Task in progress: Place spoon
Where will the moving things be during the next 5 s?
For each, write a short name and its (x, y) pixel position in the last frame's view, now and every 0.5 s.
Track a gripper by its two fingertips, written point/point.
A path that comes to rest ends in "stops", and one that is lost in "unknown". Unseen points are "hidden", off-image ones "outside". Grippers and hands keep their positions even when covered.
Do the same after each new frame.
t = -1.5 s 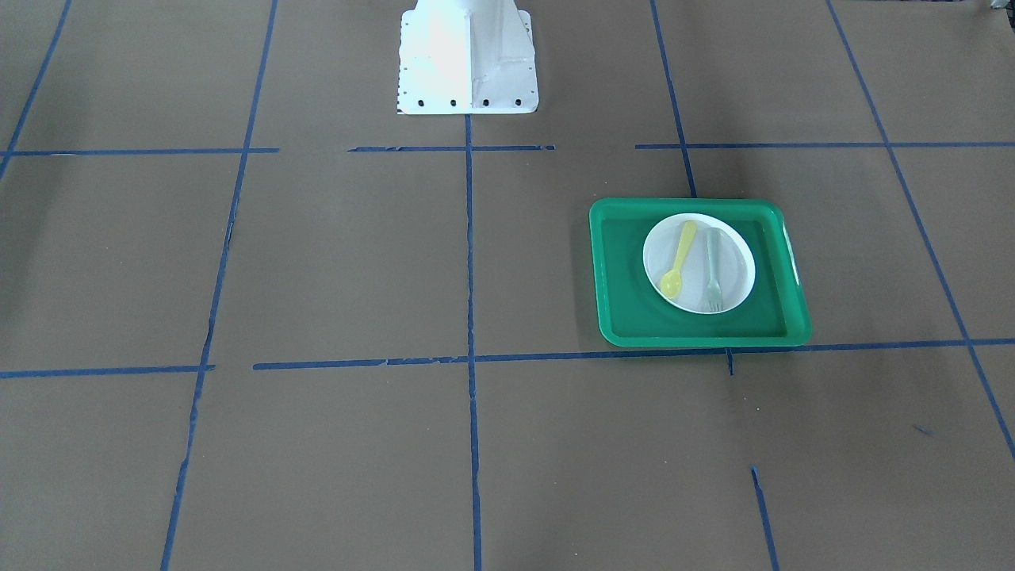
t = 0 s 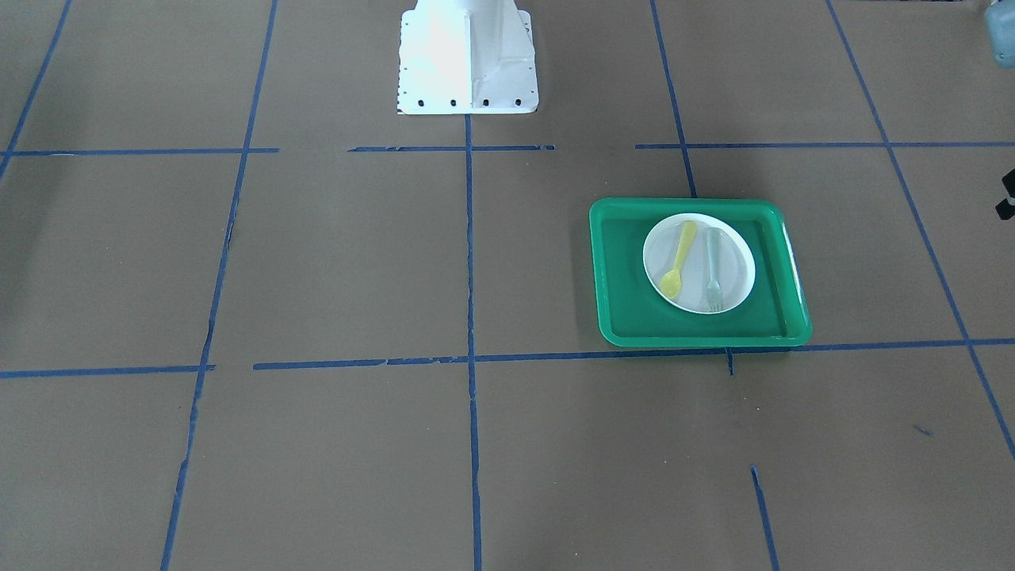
robot's left gripper: outside/(1000, 214) (911, 227)/(847, 229) (804, 248)/(744, 253) (752, 257)/(697, 260) (721, 261)/(675, 261) (706, 260)/(667, 259) (701, 260)/(664, 259) (697, 264)/(663, 262) (695, 264)/(663, 262) stops

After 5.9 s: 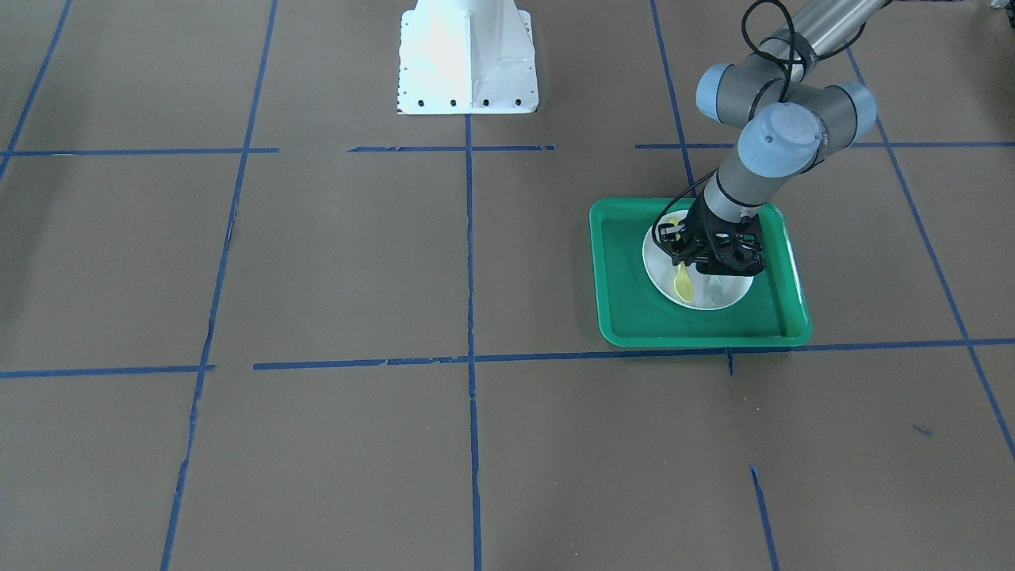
yellow plastic spoon: (679, 262) (679, 254) (678, 246) (661, 255) (644, 263) (633, 266) stops
robot's left gripper: (684, 262)/(675, 262) (683, 259)/(674, 258) (684, 245)/(674, 245) (667, 242)/(657, 242) (643, 257)/(633, 257) (636, 267)/(627, 267) (633, 265)/(622, 265) (655, 259)/(608, 258) (693, 238)/(634, 238) (827, 233)/(753, 230) outside/(950, 252)

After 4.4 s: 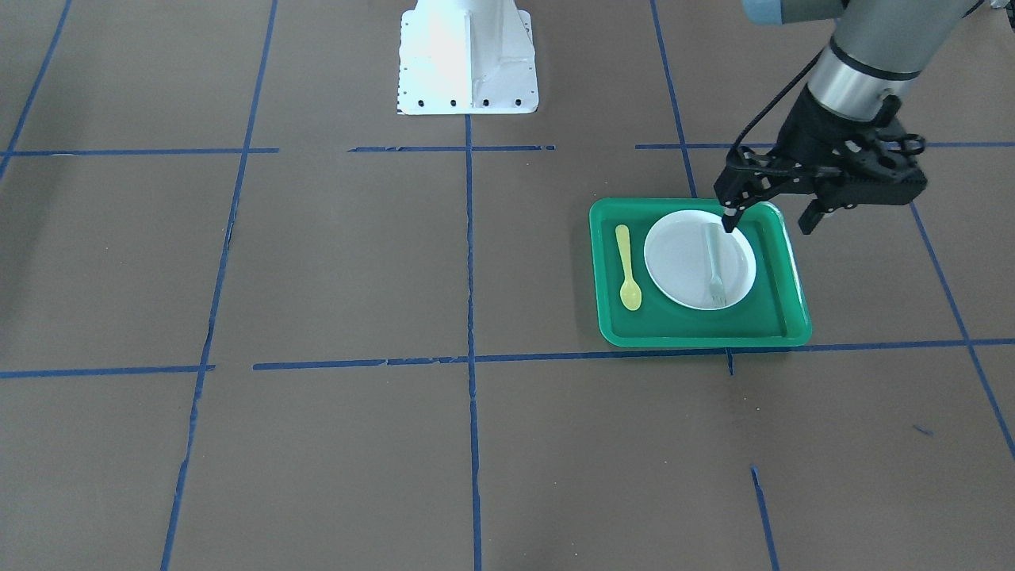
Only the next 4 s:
robot's left gripper: (798, 230)/(726, 228) (1004, 259)/(912, 249) outside outside outside stops

